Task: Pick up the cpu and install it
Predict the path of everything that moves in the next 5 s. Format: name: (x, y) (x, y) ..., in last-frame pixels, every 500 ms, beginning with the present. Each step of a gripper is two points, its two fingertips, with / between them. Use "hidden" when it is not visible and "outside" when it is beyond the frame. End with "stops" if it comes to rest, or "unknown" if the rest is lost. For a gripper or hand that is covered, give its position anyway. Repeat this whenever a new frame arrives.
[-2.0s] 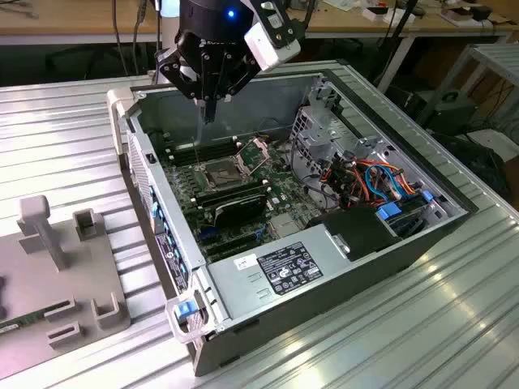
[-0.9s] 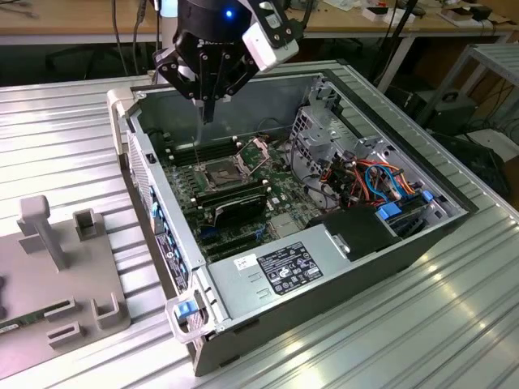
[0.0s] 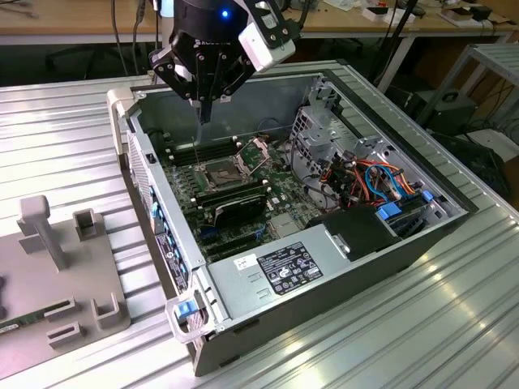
gripper: (205, 125)/(204, 125) (204, 125)/(204, 125) (203, 125)/(202, 125) (203, 125)/(202, 125) (200, 126)/(199, 126) (195, 126)/(195, 126) (193, 127)/(192, 127) (192, 127)/(192, 127) (190, 127)/(190, 127) stops

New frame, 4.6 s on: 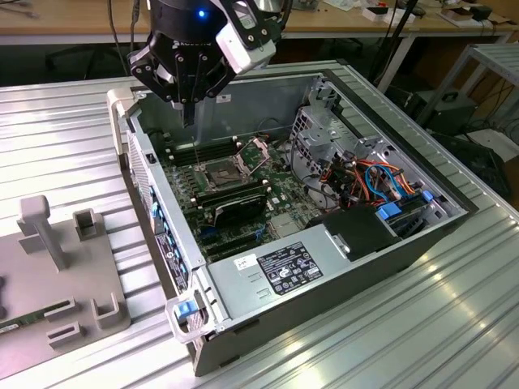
gripper: (189, 127)/(188, 127) (188, 127)/(187, 127) (187, 127)/(187, 128) (187, 128)/(186, 128) (187, 128)/(186, 128) (184, 128)/(183, 128) (176, 129)/(176, 129) (166, 131)/(165, 131) (152, 134)/(151, 134) (134, 137)/(133, 137) (113, 142)/(112, 142)

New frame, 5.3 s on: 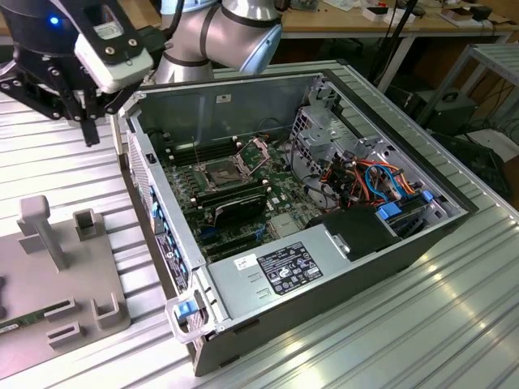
gripper: (97, 145)/(97, 145) (71, 151)/(71, 151) (61, 153)/(60, 153) (60, 153)/(60, 153) (60, 153)/(60, 153) (59, 154)/(59, 154) (55, 154)/(54, 154) (47, 156)/(46, 156) (32, 159)/(32, 159) (20, 162)/(19, 163) (5, 166)/(5, 167)

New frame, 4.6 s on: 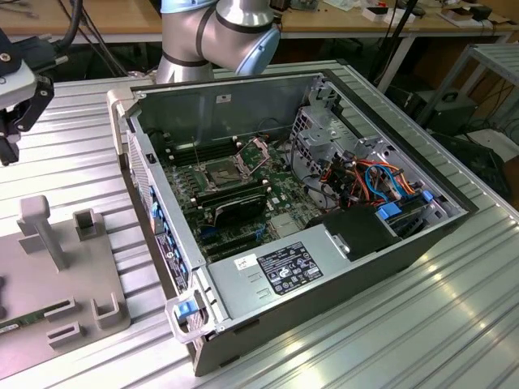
gripper: (17, 163)/(16, 163) (2, 167)/(1, 167) outside outside stops

